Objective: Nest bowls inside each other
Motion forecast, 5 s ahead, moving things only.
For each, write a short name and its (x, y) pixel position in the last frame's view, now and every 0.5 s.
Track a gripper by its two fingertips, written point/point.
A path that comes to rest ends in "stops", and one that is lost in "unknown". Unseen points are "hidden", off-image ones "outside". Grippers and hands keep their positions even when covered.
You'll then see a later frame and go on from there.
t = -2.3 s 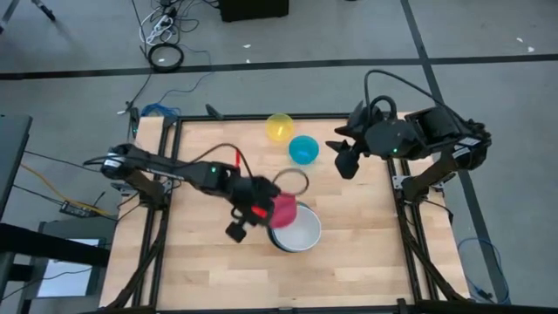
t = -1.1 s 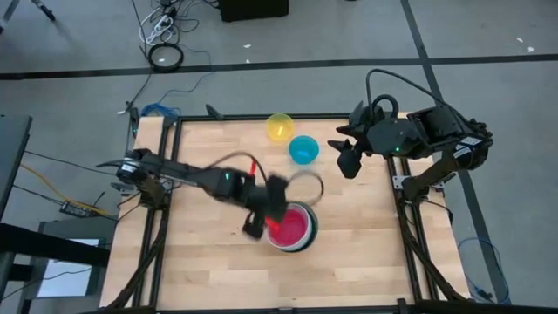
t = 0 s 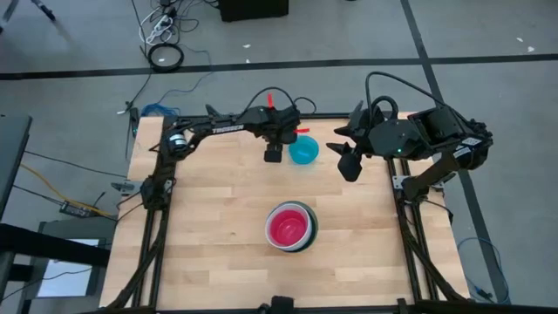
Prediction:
translucent blue bowl: (303, 150) (303, 150) (303, 150) (303, 150) (303, 150) (303, 150) (303, 150) (303, 150) (303, 150) (303, 150) (300, 165)
robot's left gripper: (279, 137)/(278, 146) (275, 140)/(275, 146) (270, 148)/(270, 148) (275, 215)/(275, 215) (279, 242)/(279, 242) (278, 217)/(275, 228) (244, 185)/(247, 202) (214, 169)/(219, 186) stops
robot's right gripper: (328, 145)/(334, 133) (327, 145)/(334, 132) (327, 145)/(334, 132) (327, 145)/(334, 133) (326, 148)/(333, 136) (319, 169)/(325, 155) (305, 177)/(309, 166) (315, 174)/(319, 165) (299, 172)/(302, 162) (305, 168)/(309, 161) (308, 170)/(308, 170)

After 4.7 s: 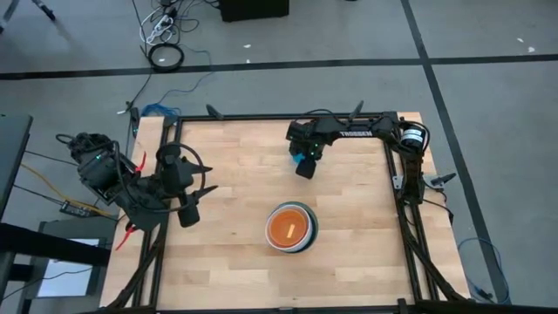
translucent blue bowl: (303, 150) (298, 174) (292, 198) (288, 219) (288, 223) (295, 226) stops
robot's left gripper: (212, 169)/(217, 186) (212, 169)/(217, 185) (207, 164)/(213, 180) (206, 161)/(213, 176) (207, 162)/(213, 177) (208, 170)/(216, 184) (188, 183)/(190, 199) (182, 164)/(183, 179) (181, 134)/(181, 146) (181, 128)/(180, 140) (170, 156)/(164, 172)
robot's right gripper: (306, 169)/(309, 162) (306, 168)/(306, 168) (294, 197)/(294, 197) (293, 241)/(293, 241) (291, 243)/(291, 242) (292, 204)/(295, 191) (346, 186)/(352, 172) (357, 190)/(363, 180) (369, 166)/(373, 157) (376, 155)/(380, 146) (344, 162)/(346, 151)

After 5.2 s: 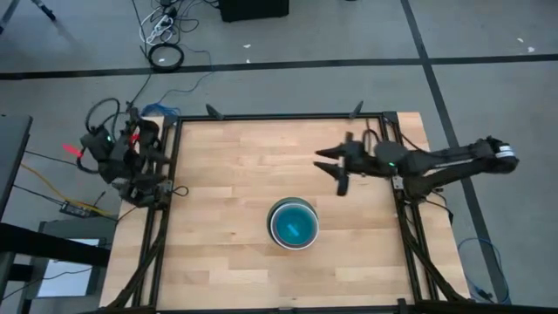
robot's left gripper: (175, 164)/(170, 179) (172, 181)/(172, 199) (146, 239)/(144, 262) (236, 230)/(238, 253) (293, 156)/(293, 173) (281, 123)/(281, 135) (239, 130)/(239, 143) (225, 142)/(226, 155) (225, 154)/(226, 166) (226, 163)/(227, 175) (227, 168)/(227, 181)
robot's right gripper: (315, 164)/(317, 155) (310, 154)/(312, 145) (312, 154)/(314, 145) (312, 157)/(314, 147) (323, 155)/(325, 145) (328, 163)/(328, 153) (311, 164)/(311, 154) (322, 168)/(323, 160) (337, 167)/(338, 160) stops

